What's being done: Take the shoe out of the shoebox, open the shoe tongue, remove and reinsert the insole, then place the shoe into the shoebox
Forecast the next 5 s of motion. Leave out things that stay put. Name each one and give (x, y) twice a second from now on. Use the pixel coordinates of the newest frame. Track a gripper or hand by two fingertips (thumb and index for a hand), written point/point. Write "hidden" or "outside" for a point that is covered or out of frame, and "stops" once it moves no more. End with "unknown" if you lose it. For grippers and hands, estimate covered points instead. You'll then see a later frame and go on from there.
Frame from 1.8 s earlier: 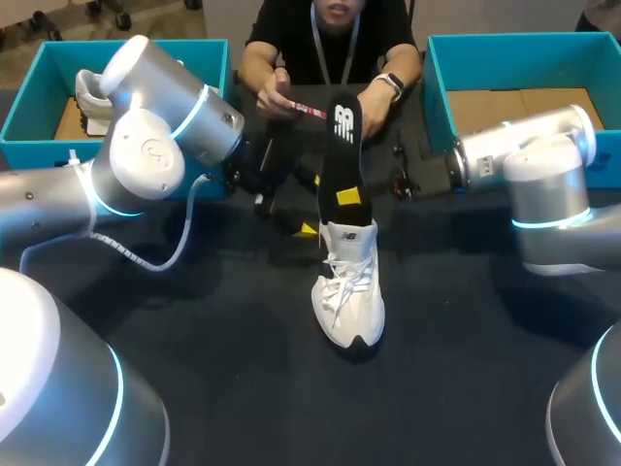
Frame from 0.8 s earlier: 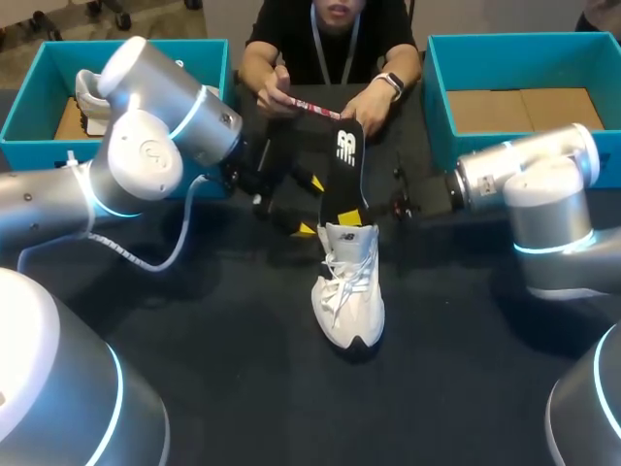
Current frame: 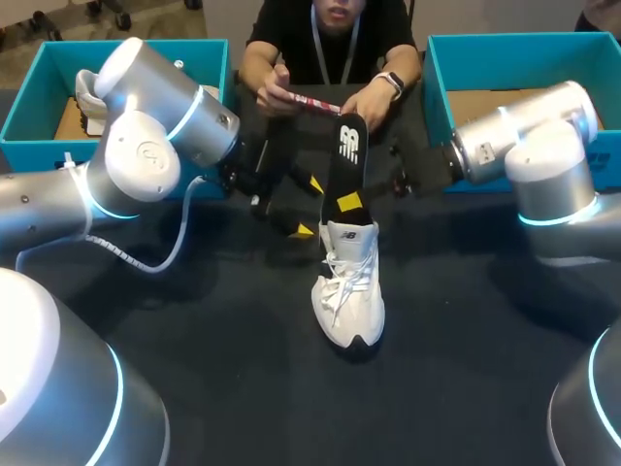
black insole with white logo: (347, 200) (347, 205) (347, 219) (350, 220) (350, 220) (349, 230) (349, 234) (349, 238) (347, 248) stops
hand on the right: (342, 111)/(358, 129) (342, 108)/(357, 125) (341, 109)/(349, 134) (341, 109)/(348, 134) (341, 109)/(349, 134) (341, 109)/(349, 134) (341, 109)/(349, 134) (341, 109)/(349, 134) (341, 109)/(348, 134) (341, 109)/(348, 134) (349, 94)/(349, 124)
robot's right gripper: (340, 207)/(341, 205) (343, 214)/(343, 214) (340, 232)/(340, 232) (338, 228)/(340, 226) (341, 217)/(342, 216) (339, 231)/(339, 231) (338, 224)/(340, 223) (343, 211)/(344, 210) (340, 226)/(340, 226) (339, 228)/(340, 228) (339, 216)/(343, 215)

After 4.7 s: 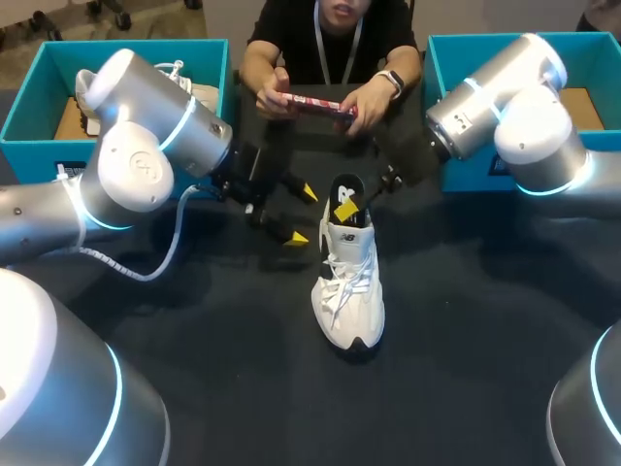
black insole with white logo: (348, 250) (348, 250) (348, 260) (348, 264) stops
phone in pink patterned case: (317, 106) (323, 92) (322, 78) (319, 72) (317, 72) (317, 71) (316, 69) (315, 67) (316, 67) (316, 68) (319, 72)
hand on the left: (280, 68)/(288, 103) (288, 68)/(294, 85) (289, 59)/(294, 65) (287, 54)/(293, 61) (287, 51)/(292, 65) (287, 49)/(292, 64) stops
hand on the right: (341, 109)/(348, 134) (356, 81)/(349, 117) (358, 67)/(348, 97) (356, 56)/(347, 85) (354, 55)/(344, 85) (353, 54)/(344, 84) (353, 52)/(345, 82) (353, 50)/(345, 80) (354, 49)/(345, 80) (354, 49)/(344, 82) (357, 56)/(347, 89)
robot's left gripper: (312, 204)/(305, 241) (310, 204)/(302, 241) (311, 204)/(303, 240) (311, 205)/(304, 241) (308, 204)/(301, 240) (307, 202)/(300, 239) (310, 203)/(301, 240) (308, 204)/(300, 241) (304, 203)/(295, 240) (296, 193)/(285, 231) (290, 176)/(278, 216)
robot's right gripper: (338, 219)/(342, 218) (340, 215)/(343, 214) (341, 228)/(342, 228) (338, 231)/(338, 232) (338, 215)/(342, 216) (340, 210)/(340, 210) (336, 215)/(338, 216) (339, 197)/(344, 196) (349, 177)/(355, 174) (372, 170)/(378, 169) (381, 172)/(381, 172)

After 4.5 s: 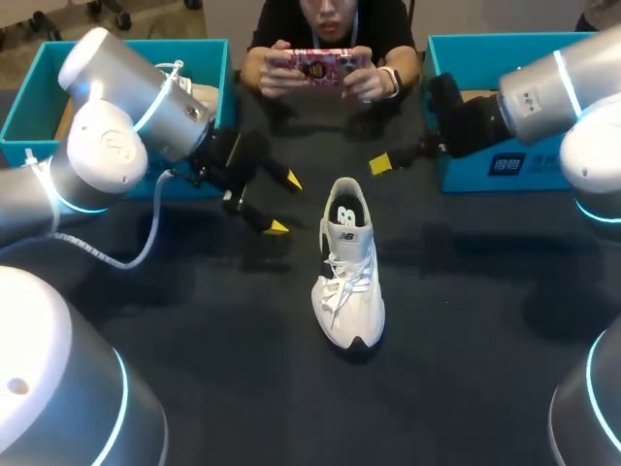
hand on the right: (354, 49)/(344, 82) (357, 56)/(347, 89) (360, 63)/(350, 96) (360, 62)/(350, 96) (356, 51)/(346, 85) (351, 39)/(343, 75) (352, 40)/(343, 76) stops
robot's left gripper: (296, 193)/(285, 231) (290, 176)/(278, 216) (279, 163)/(267, 203) (268, 160)/(254, 200) (257, 147)/(243, 186) stops
robot's right gripper: (372, 170)/(378, 169) (381, 172)/(381, 172) (362, 175)/(362, 175) (355, 177)/(355, 177) (361, 181)/(361, 181) (352, 206)/(352, 206) (351, 228)/(351, 228) (350, 235)/(350, 235) (351, 222)/(351, 222) (346, 220)/(346, 220) (339, 223)/(339, 223)

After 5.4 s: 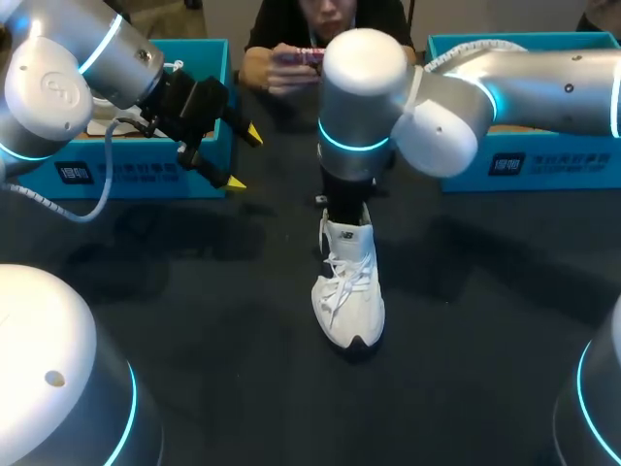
phone in pink patterned case: (320, 60) (325, 57) (324, 56) (326, 57) (328, 58) (349, 76) hidden hidden hidden hidden (357, 79)
hand on the left: (294, 47)/(300, 51) (299, 42)/(307, 66) (297, 40)/(309, 64) (301, 41)/(319, 65) (312, 43)/(325, 71) (329, 67)/(337, 85) (331, 67)/(340, 84) (331, 69)/(340, 85) (331, 69)/(340, 85) (333, 70)/(342, 86) (336, 72)/(345, 86)
robot's right gripper: (341, 227)/(341, 227) (345, 220)/(345, 220) (343, 227)/(343, 227) (352, 233)/(352, 233) (333, 238)/(364, 238) (327, 246)/(377, 247) (325, 240)/(377, 242) (318, 240)/(373, 244) (337, 249)/(359, 251) (345, 239)/(361, 240) (351, 238)/(362, 239)

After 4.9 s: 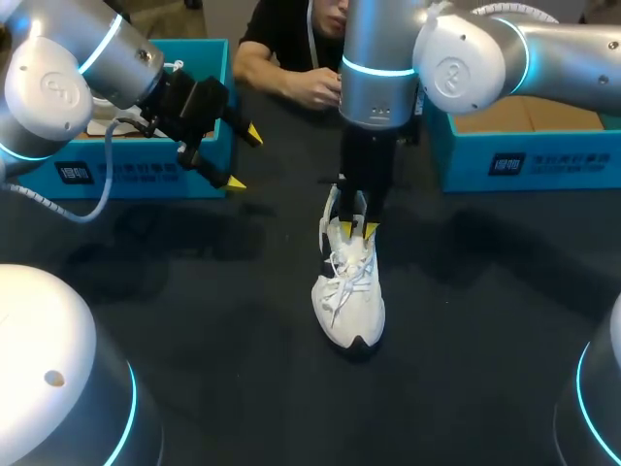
white sneaker: (348, 270) (348, 270) (348, 270) (348, 270) (348, 270) (348, 270) (348, 270) (348, 272) (350, 256) (352, 234) (358, 201)
robot's right gripper: (350, 237)/(362, 238) (347, 236)/(362, 236) (344, 224)/(361, 224) (347, 230)/(362, 228) (347, 204)/(372, 189) (340, 203)/(361, 165) (345, 212)/(355, 175) (349, 207)/(352, 193) (346, 202)/(348, 197) (350, 161)/(351, 157) (365, 119)/(366, 115)

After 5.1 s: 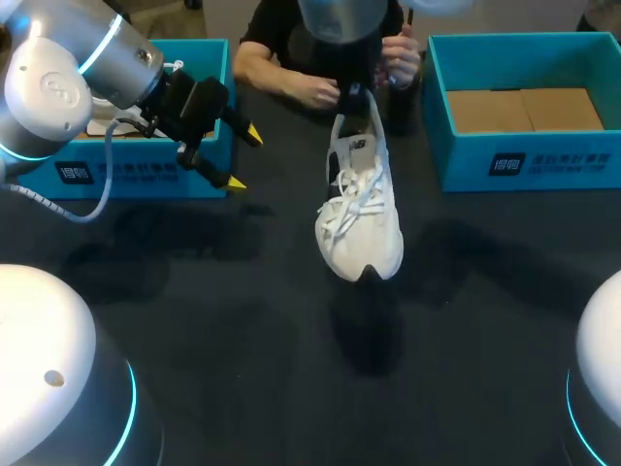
white sneaker: (359, 194) (364, 191) (397, 166) (464, 126) (529, 103) (547, 102) (581, 96) (616, 90) (615, 97) (600, 94) (581, 78)
phone in pink patterned case: (361, 74) (356, 73) (358, 71) (362, 68) (363, 67) (363, 67) (363, 67) (363, 68) (363, 68) (355, 66) (337, 61)
hand on the left: (335, 82)/(340, 93) (330, 79)/(341, 92) (333, 70)/(349, 90) (341, 67)/(356, 87) (342, 74)/(359, 86) (343, 76)/(360, 85) (342, 75)/(359, 85) (339, 74)/(359, 84) (337, 71)/(353, 82) (324, 61)/(337, 76) (300, 45)/(321, 66)
hand on the right: (406, 26)/(382, 41) (387, 31)/(373, 42) (388, 35)/(370, 42) (385, 36)/(367, 40) (385, 35)/(367, 37) (385, 35)/(367, 37) (385, 35)/(368, 37) (386, 36)/(369, 38) (389, 38)/(372, 43) (387, 41)/(369, 55) (374, 45)/(355, 65)
robot's right gripper: (364, 116)/(366, 112) (364, 116)/(365, 111) (389, 95)/(390, 90) (461, 58)/(462, 53) (529, 34)/(530, 29) (537, 34)/(538, 30) (567, 32)/(568, 28) outside outside outside outside

